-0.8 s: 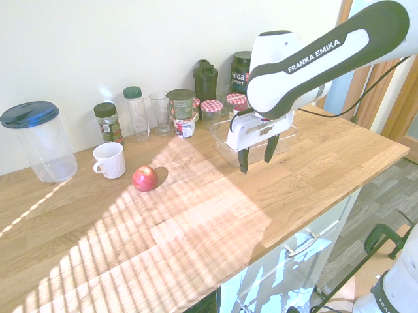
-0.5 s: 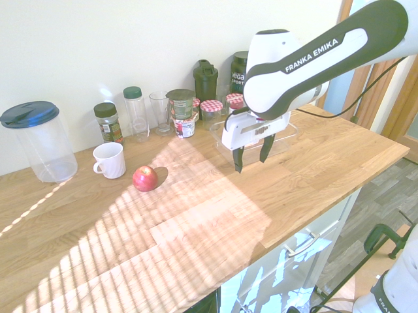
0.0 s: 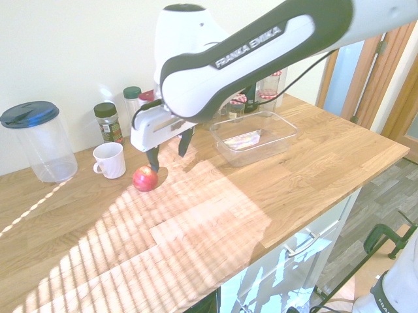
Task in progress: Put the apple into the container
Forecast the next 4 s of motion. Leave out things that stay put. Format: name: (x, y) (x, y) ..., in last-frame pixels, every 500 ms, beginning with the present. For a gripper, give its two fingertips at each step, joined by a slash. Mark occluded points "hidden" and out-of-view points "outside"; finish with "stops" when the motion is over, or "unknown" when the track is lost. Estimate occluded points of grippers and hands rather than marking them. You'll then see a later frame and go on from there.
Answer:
red apple: (145, 179) (144, 179) (145, 179) (148, 178) (178, 132) (225, 115) (263, 124) (258, 131) (255, 136)
robot gripper: (156, 171)/(182, 156) (132, 185)/(154, 169) (132, 187)/(152, 172) (136, 186)/(155, 171) (166, 138)/(188, 128) (213, 120)/(235, 112) (252, 128)/(271, 121) (248, 134)/(266, 128) (244, 139)/(263, 132)

